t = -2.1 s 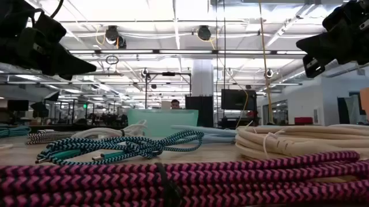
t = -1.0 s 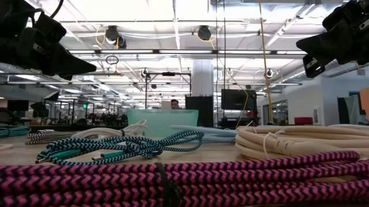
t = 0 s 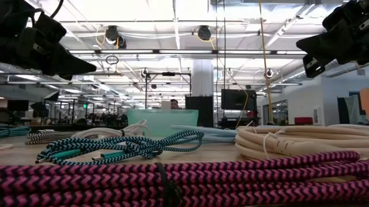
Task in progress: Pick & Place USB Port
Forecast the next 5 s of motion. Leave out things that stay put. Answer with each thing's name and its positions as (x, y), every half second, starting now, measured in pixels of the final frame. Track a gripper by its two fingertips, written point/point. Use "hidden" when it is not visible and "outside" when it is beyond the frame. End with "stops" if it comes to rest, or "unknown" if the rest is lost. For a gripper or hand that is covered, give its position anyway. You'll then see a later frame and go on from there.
robot's left gripper: (96, 68)/(95, 68) (96, 68)/(95, 68) (96, 68)/(95, 68) (89, 7)/(89, 6) outside outside (63, 50)/(66, 48) (63, 66)/(71, 64) (30, 92)/(39, 94) (21, 106)/(33, 108) (19, 107)/(23, 108)

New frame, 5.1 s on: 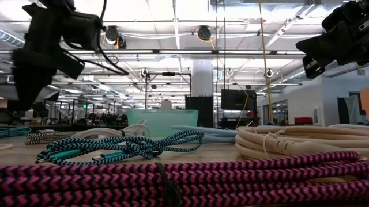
teal coiled USB cable: (12, 131) (12, 131) (12, 131) (12, 131) (12, 131) (12, 131) (10, 131) (9, 132) (52, 95) (125, 34) (172, 5)
robot's left gripper: (17, 107)/(13, 106) outside outside outside outside outside outside outside/(1, 140) (46, 112)/(49, 112) (136, 21)/(137, 20) (177, 3)/(178, 2)
robot's right gripper: (298, 55)/(298, 55) (298, 55)/(298, 55) (298, 55)/(298, 55) (298, 55)/(298, 55) (298, 55)/(298, 55) (298, 55)/(298, 55) (298, 55)/(298, 55) (290, 40)/(290, 40) (284, 37)/(284, 37) (282, 43)/(282, 43) (257, 4)/(256, 24)

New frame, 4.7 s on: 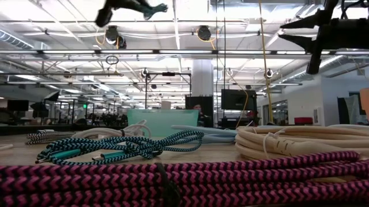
teal coiled USB cable: (154, 10) (184, 1) (190, 1) (190, 0) (192, 12) (195, 43) (190, 71) (159, 83) (162, 102) hidden hidden
robot's left gripper: (153, 10)/(154, 9) outside outside outside outside (133, 21)/(137, 12) (102, 33)/(109, 25) (70, 36)/(76, 28) (59, 29)/(63, 21) (55, 27)/(59, 18) (54, 24)/(58, 15)
robot's right gripper: (279, 33)/(278, 40) outside/(234, 20) outside/(197, 4) outside (193, 3)/(193, 4) (206, 34)/(207, 35) (186, 69)/(187, 70) (155, 75)/(156, 76) (159, 98)/(160, 99) (181, 107)/(183, 107) (180, 107)/(186, 108)

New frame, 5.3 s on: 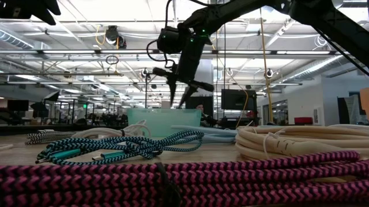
robot's left gripper: (54, 24)/(58, 15) (53, 27)/(57, 18) (54, 27)/(58, 18) (51, 25)/(55, 17) (54, 27)/(58, 19) (89, 30)/(93, 25) (154, 73)/(155, 73) (180, 95)/(180, 95) (173, 99)/(173, 99) (172, 120)/(172, 120) (177, 119)/(177, 119)
robot's right gripper: (173, 104)/(179, 106) (166, 99)/(166, 99) (169, 115)/(169, 115) (179, 119)/(179, 119) (145, 79)/(145, 79) (168, 4)/(168, 4) (226, 2)/(226, 2) outside outside outside outside

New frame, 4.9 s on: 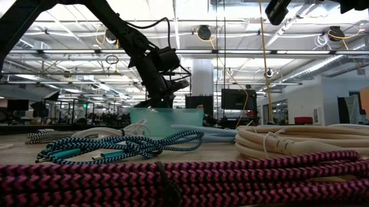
robot's left gripper: (174, 120)/(174, 120) (174, 120)/(174, 120) (177, 110)/(177, 110) (172, 125)/(172, 125) (174, 128)/(174, 128) (176, 128)/(176, 128) (179, 126)/(179, 126) (189, 115)/(189, 115) (181, 114)/(181, 114) (177, 125)/(177, 125) (180, 126)/(180, 126)

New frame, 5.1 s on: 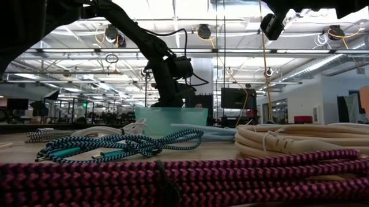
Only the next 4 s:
robot's left gripper: (180, 126)/(180, 126) (181, 126)/(181, 126) (181, 126)/(181, 126) (189, 121)/(189, 121) (176, 107)/(176, 107) (166, 127)/(166, 127) (183, 123)/(183, 123) (178, 122)/(178, 122) (177, 128)/(177, 128)

